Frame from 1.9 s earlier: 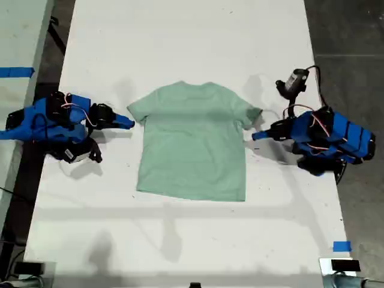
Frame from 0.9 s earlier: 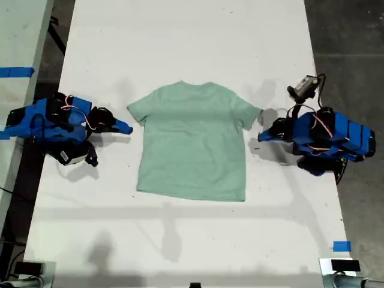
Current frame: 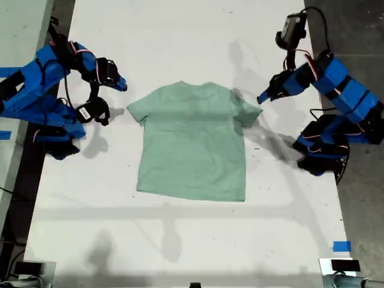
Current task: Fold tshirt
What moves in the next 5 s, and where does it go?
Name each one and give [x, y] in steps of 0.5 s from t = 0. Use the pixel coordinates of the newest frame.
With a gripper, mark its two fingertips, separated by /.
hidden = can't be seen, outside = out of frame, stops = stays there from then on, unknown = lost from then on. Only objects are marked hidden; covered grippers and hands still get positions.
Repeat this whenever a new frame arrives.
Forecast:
mint green t-shirt: [194, 139] [194, 139] [199, 138] [202, 136] [196, 140] [194, 141] [194, 141] [194, 141] [185, 136] [176, 130] [178, 131]
left gripper: [127, 88]/[123, 91] [132, 91]/[122, 92] [132, 92]/[122, 93] [133, 94]/[123, 95] [134, 95]/[123, 96] [140, 98]/[130, 98] [148, 101]/[138, 100] [156, 105]/[147, 103] [140, 96]/[138, 98] [159, 82]/[157, 83] [190, 100]/[174, 101]
right gripper: [258, 101]/[269, 99] [245, 111]/[263, 108] [255, 110]/[261, 110] [255, 99]/[258, 100] [214, 107]/[217, 108] [209, 108]/[214, 108] [214, 107]/[223, 105] [219, 106]/[232, 102] [227, 109]/[241, 105] [233, 110]/[246, 107] [236, 114]/[249, 112]

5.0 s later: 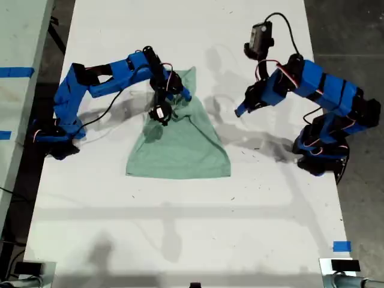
mint green t-shirt: [178, 131] [178, 131] [178, 131] [180, 131] [182, 131] [180, 130] [175, 130] [176, 130] [176, 130] [170, 131] [168, 130]
left gripper: [190, 100]/[174, 101] [166, 117]/[151, 117] [152, 129]/[136, 128] [151, 132]/[135, 130] [151, 134]/[134, 132] [151, 134]/[134, 132] [152, 134]/[135, 132] [148, 137]/[130, 134] [146, 148]/[127, 145] [139, 148]/[130, 147] [141, 148]/[138, 149]
right gripper: [236, 114]/[249, 112] [230, 135]/[244, 130] [227, 148]/[240, 144] [229, 150]/[237, 149] [230, 153]/[233, 154] [214, 154]/[217, 155] [193, 160]/[197, 161] [191, 158]/[205, 151] [197, 155]/[212, 149] [198, 156]/[213, 150] [200, 158]/[215, 151]

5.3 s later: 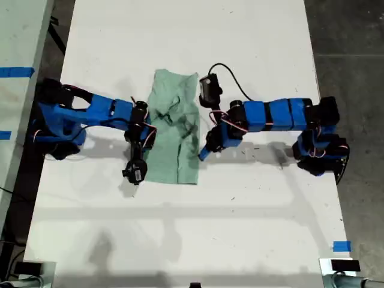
mint green t-shirt: [170, 129] [178, 131] [178, 131] [178, 131] [178, 131] [177, 131] [178, 131] [180, 138] [183, 136] [184, 124] [184, 122]
left gripper: [151, 149]/[148, 150] [170, 158]/[162, 156] [161, 151]/[141, 147] [159, 167]/[138, 163] [163, 176]/[145, 173] [160, 178]/[149, 175] [158, 180]/[154, 179] [158, 185]/[155, 186] [162, 165]/[159, 165] [168, 120]/[162, 120] [144, 66]/[131, 74]
right gripper: [200, 159]/[215, 152] [202, 160]/[217, 153] [201, 160]/[217, 154] [197, 169]/[214, 163] [192, 177]/[207, 172] [194, 178]/[203, 175] [201, 179]/[204, 179] [206, 179]/[209, 180] [202, 154]/[205, 155] [196, 119]/[201, 118] [218, 80]/[235, 83]

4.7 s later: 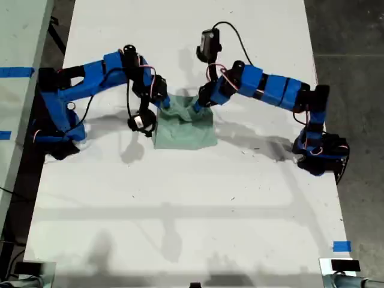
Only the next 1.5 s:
left gripper: [167, 107]/[160, 107] [128, 38]/[112, 52] [131, 73]/[120, 83] [133, 108]/[128, 114]
right gripper: [195, 110]/[202, 109] [234, 59]/[257, 65] [244, 94]/[258, 99] [254, 128]/[260, 132]

